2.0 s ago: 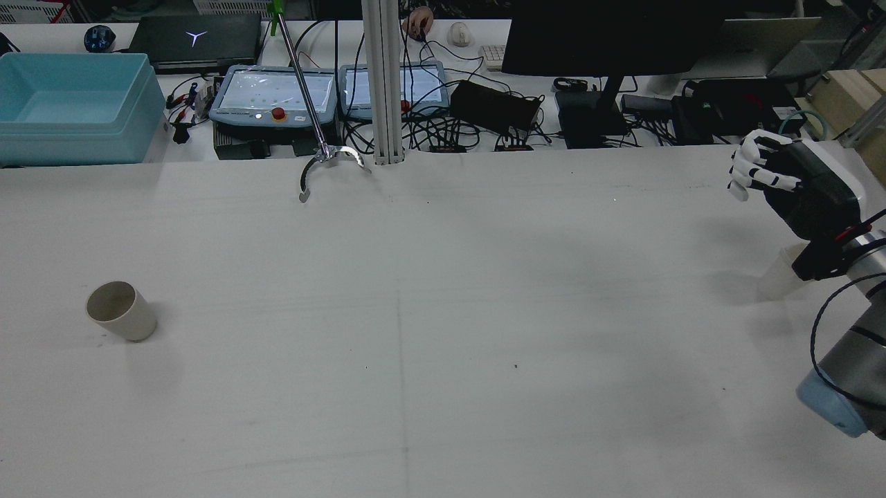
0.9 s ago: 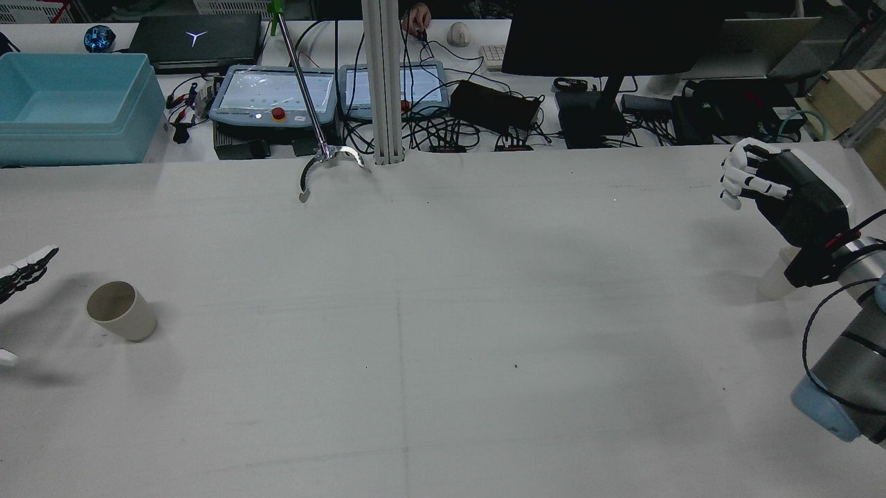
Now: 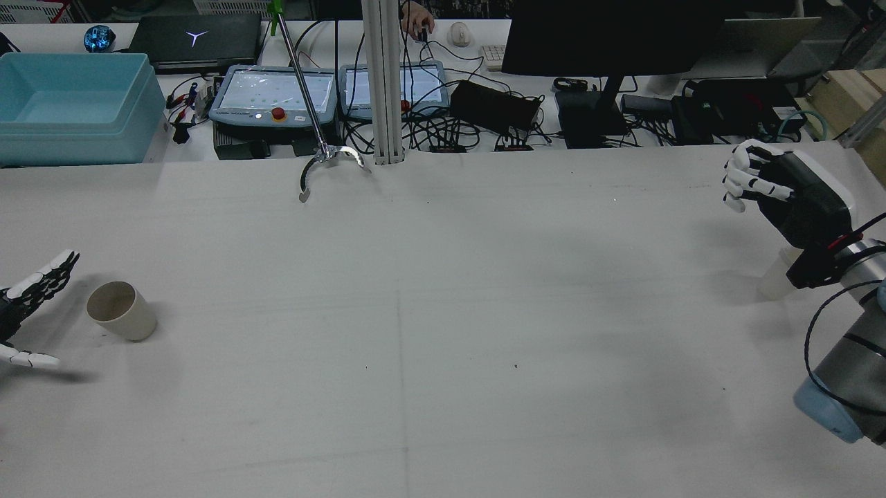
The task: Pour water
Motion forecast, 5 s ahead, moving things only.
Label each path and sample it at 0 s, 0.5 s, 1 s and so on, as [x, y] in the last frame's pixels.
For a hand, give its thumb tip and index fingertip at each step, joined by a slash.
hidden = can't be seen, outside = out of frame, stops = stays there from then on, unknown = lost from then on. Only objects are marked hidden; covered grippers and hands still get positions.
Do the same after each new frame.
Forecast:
left robot hand: [60, 362]/[73, 250] [55, 361]/[69, 252] [54, 361]/[68, 252] [75, 354]/[86, 247] [98, 346]/[107, 241] [110, 341]/[117, 238] [125, 340]/[131, 237] [131, 340]/[142, 241] [137, 340]/[151, 245] [138, 332]/[154, 247] [140, 324]/[156, 249]
right robot hand: [748, 183]/[732, 151] [752, 184]/[736, 151] [754, 184]/[738, 152] [758, 186]/[741, 153] [762, 188]/[744, 154] [769, 192]/[749, 158] [770, 192]/[750, 159] [774, 196]/[754, 161] [778, 199]/[759, 163] [783, 199]/[762, 163] [787, 198]/[765, 162]
human hand: [431, 26]/[422, 36] [426, 17]/[416, 24] [427, 14]/[419, 21] [451, 22]/[441, 29] [478, 30]/[465, 37] stops

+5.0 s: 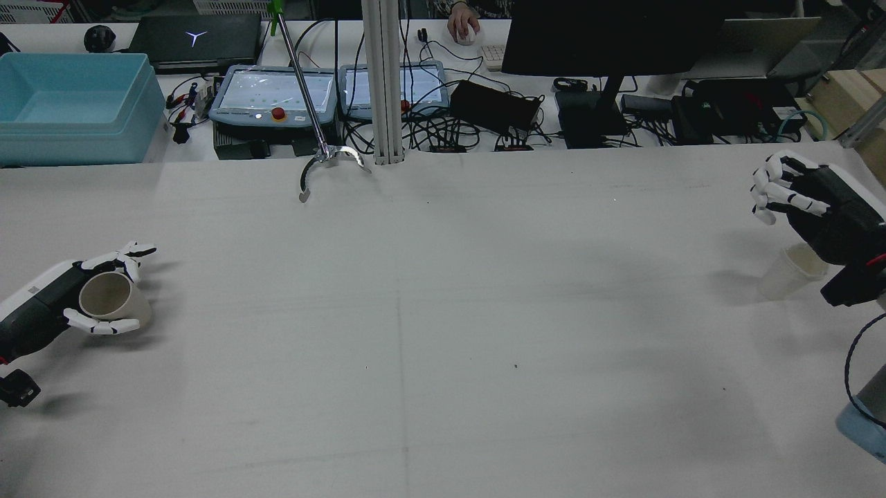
beige paper cup: [115, 303] [113, 298] [111, 293] [111, 292] [116, 296] [118, 297] [116, 295] [115, 294] [113, 293] [116, 295] [170, 293]
white paper cup: [792, 273] [792, 273] [792, 273] [792, 273] [792, 273] [792, 273] [786, 271] [775, 268] [765, 265] [746, 247] [730, 191]
left robot hand: [140, 324]/[156, 249] [137, 316]/[153, 245] [134, 309]/[149, 242] [135, 306]/[149, 241] [139, 310]/[153, 245] [141, 310]/[155, 245] [140, 309]/[153, 243] [138, 308]/[150, 242] [136, 307]/[147, 241] [139, 310]/[150, 241] [195, 309]/[206, 245]
right robot hand: [788, 198]/[766, 162] [826, 220]/[806, 180] [864, 242]/[847, 198] [885, 262]/[866, 213] [885, 281]/[853, 221] [867, 288]/[839, 226] [828, 287]/[810, 228] [787, 285]/[772, 231] [746, 283]/[733, 233] [718, 265]/[720, 223] [699, 212]/[702, 169]

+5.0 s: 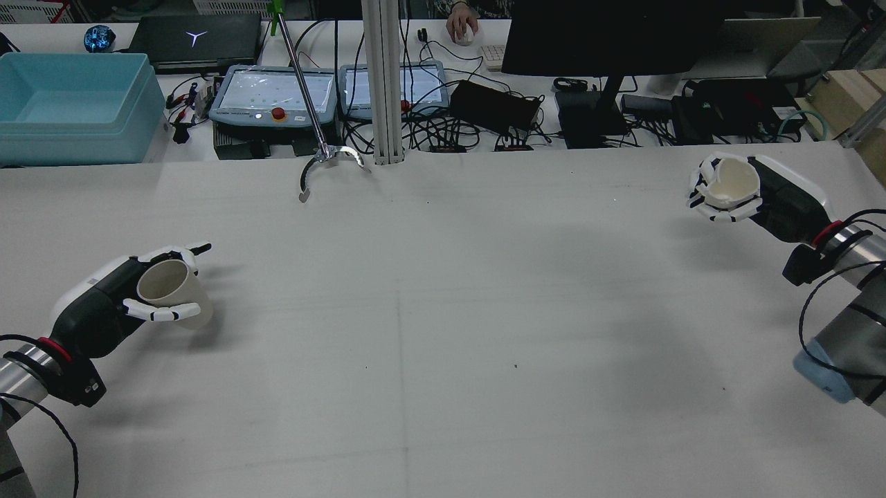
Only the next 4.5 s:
beige paper cup: [174, 293] [320, 315] [398, 280] [401, 248] [394, 240] [286, 263] [171, 282] [71, 279] [40, 270] [34, 276]
white paper cup: [728, 187] [727, 45] [590, 52] [467, 177] [470, 182] [592, 148] [724, 160] [806, 198] [821, 211] [825, 205]
left robot hand: [199, 308]/[210, 245] [346, 338]/[349, 270] [426, 301]/[425, 238] [429, 268]/[429, 207] [424, 260]/[422, 196] [313, 279]/[316, 221] [195, 294]/[205, 236] [96, 290]/[107, 227] [65, 280]/[73, 215] [61, 288]/[66, 219]
right robot hand: [698, 208]/[700, 165] [690, 76]/[705, 16] [560, 93]/[556, 22] [456, 213]/[436, 140] [459, 220]/[441, 143] [563, 189]/[564, 120] [693, 191]/[696, 136] [780, 215]/[781, 176] [798, 222]/[787, 180] [806, 205]/[800, 155]

